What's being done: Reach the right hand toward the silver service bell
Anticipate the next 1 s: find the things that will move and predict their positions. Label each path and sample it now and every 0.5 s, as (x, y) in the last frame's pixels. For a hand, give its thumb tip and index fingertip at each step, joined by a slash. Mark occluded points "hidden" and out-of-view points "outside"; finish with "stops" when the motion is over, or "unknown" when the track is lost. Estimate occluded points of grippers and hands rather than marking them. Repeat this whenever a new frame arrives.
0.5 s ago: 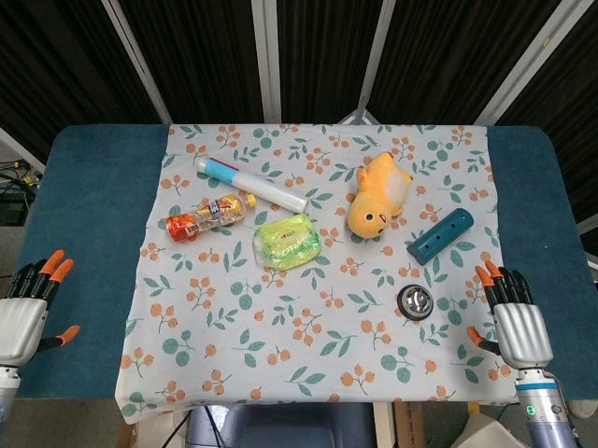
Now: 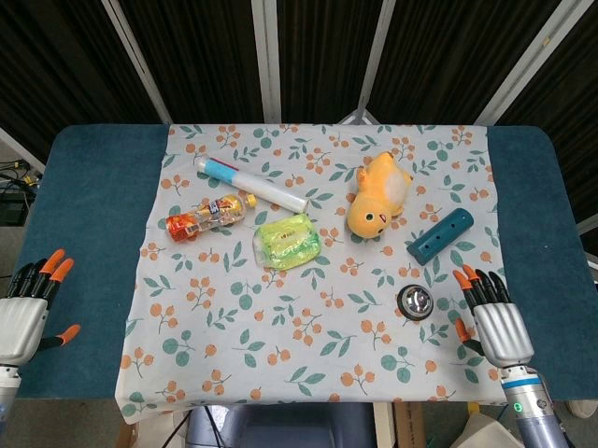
right robot hand: (458, 320)/(455, 272) (439, 318)/(423, 281) (439, 322)/(423, 287)

